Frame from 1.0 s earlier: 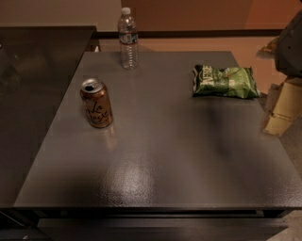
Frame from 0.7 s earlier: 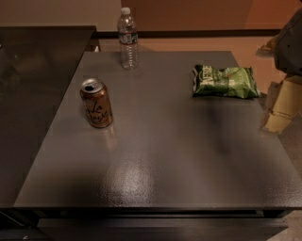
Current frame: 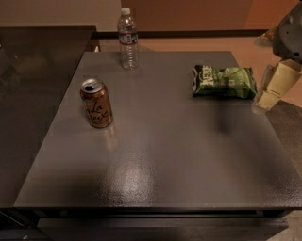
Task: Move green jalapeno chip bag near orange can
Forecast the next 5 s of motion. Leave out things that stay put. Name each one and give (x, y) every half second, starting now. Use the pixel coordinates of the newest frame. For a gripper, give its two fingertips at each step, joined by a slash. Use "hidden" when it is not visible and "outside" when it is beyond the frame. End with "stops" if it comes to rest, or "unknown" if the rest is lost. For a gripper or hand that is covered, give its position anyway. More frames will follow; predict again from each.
green jalapeno chip bag: (225, 82) (225, 82) (225, 82) (225, 82) (225, 82) (225, 82) (225, 81) (225, 79) (222, 74) (209, 76) (189, 83)
robot gripper: (257, 111)/(257, 43) (248, 101)/(253, 45) (242, 98)/(251, 49) (239, 98)/(251, 54) (235, 97)/(251, 59) (234, 95)/(249, 61) (232, 91)/(242, 67) (232, 85)/(236, 71) (232, 77)/(234, 71) (219, 78)/(221, 71) (201, 84)/(202, 74)

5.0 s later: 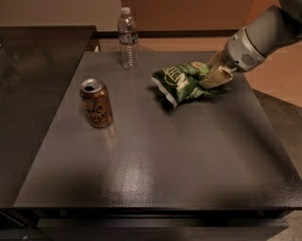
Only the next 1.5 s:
green jalapeno chip bag: (189, 83) (167, 93) (149, 100) (143, 103)
robot gripper: (201, 84)/(202, 74) (181, 92)/(181, 80) (163, 97)/(163, 83) (158, 99)/(157, 85)

